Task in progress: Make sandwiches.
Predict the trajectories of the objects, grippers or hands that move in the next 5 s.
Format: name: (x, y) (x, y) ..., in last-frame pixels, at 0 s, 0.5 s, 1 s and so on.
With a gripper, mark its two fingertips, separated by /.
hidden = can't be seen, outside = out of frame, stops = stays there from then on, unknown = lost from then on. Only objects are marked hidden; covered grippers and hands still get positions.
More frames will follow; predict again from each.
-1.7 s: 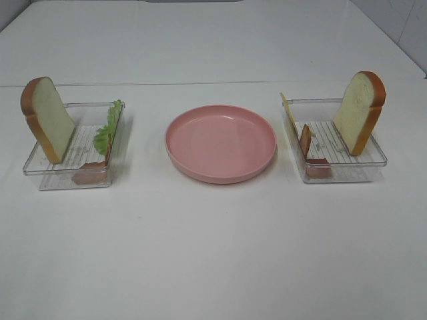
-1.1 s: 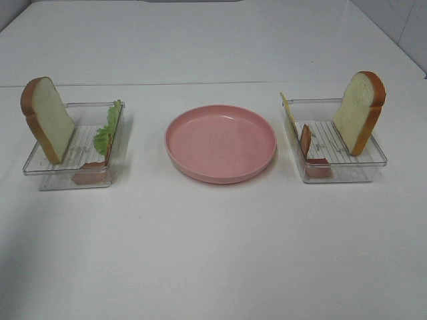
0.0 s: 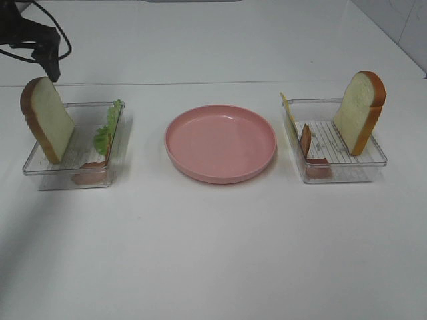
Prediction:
white bread slice: (47, 120) (47, 120) (47, 120) (40, 82) (32, 45) (71, 19) (179, 52) (223, 102) (231, 127) (232, 134) (227, 137)
left gripper: (0, 77)/(55, 82) (12, 104)/(70, 109) (24, 108)/(66, 115) outside outside outside (179, 56)/(205, 57) (198, 91)/(223, 92) (207, 114)/(231, 116) (205, 125)/(233, 124) (194, 131)/(233, 124)

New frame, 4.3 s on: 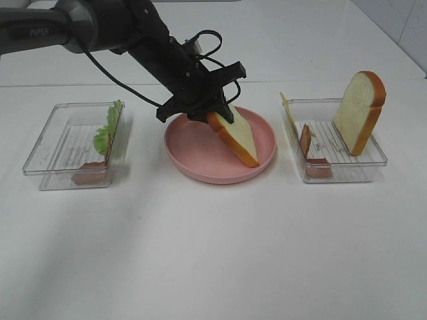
white bread slice: (233, 133) (230, 136) (221, 139) (215, 143) stops
green lettuce leaf: (108, 129) (108, 129) (108, 129) (108, 129) (108, 129) (108, 129) (108, 129) (108, 129) (108, 129) (109, 103) (128, 80)
left gripper: (208, 122)/(232, 123) (200, 131)/(237, 125) (181, 129)/(224, 121) (153, 81)/(200, 81) (61, 63)/(114, 66) (63, 87)/(114, 90) (81, 117)/(129, 119) (92, 127)/(125, 129) (107, 127)/(115, 128) (108, 102)/(112, 102) (125, 79)/(129, 79)

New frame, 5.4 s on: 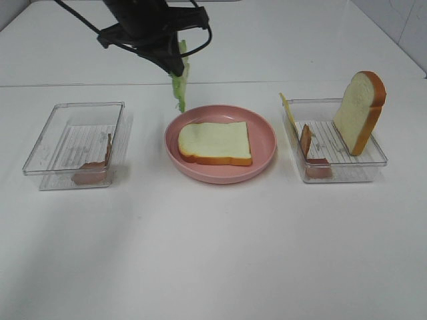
green lettuce leaf: (180, 76) (244, 107) (255, 125) (232, 133) (226, 134) (217, 138) stops
left gripper: (177, 75)/(181, 75) (242, 107)/(247, 106) (250, 125)/(255, 124) (216, 130)/(220, 129) (207, 130)/(212, 129) (176, 116)/(217, 124) (125, 106)/(181, 114) (68, 97)/(134, 102) (44, 105)/(114, 109) (66, 138)/(132, 143) (73, 149)/(138, 155)

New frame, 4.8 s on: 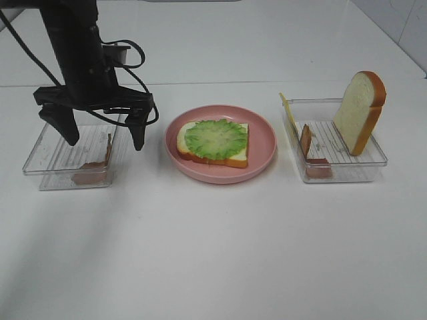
bacon strip: (97, 165) (97, 165) (97, 165) (97, 165) (97, 165) (105, 135) (146, 120) (204, 117) (261, 115) (243, 125) (233, 130)
left gripper: (73, 145)/(139, 151) (74, 155)/(136, 161) (90, 157)/(120, 160) (92, 156)/(120, 158) (103, 155)/(113, 156) (103, 126)/(107, 126) (140, 110)/(144, 109) (197, 106)/(202, 104) (254, 102)/(259, 99) (231, 119)/(236, 117) (207, 118)/(227, 119)

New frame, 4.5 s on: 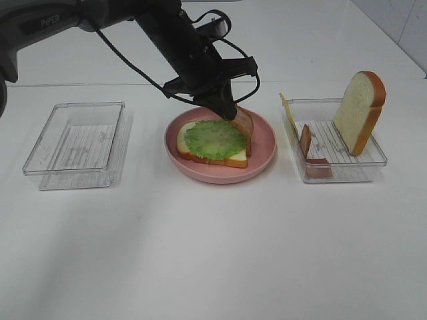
bacon strip: (242, 126) (232, 130) (222, 134) (214, 137) stops
left gripper: (230, 120)/(234, 118) (205, 118)/(227, 119) (181, 116)/(219, 119) (161, 115)/(213, 120) outside outside outside outside outside outside outside

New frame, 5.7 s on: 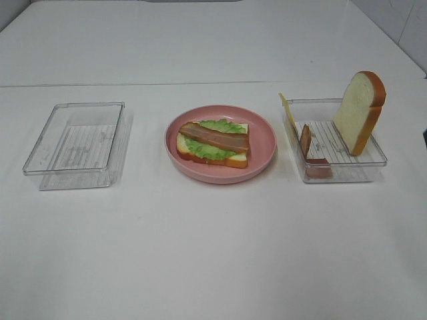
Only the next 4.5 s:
bacon strip: (312, 155) (312, 155) (312, 155) (312, 155) (312, 155) (312, 155) (312, 155) (283, 129) (254, 103) (219, 90)
right gripper: outside outside (306, 115)/(357, 116) (297, 128)/(341, 130) (288, 141)/(325, 144) (298, 145)/(316, 146) (302, 145)/(308, 146) (278, 116)/(283, 118) (254, 87)/(258, 89) (223, 72)/(227, 75)

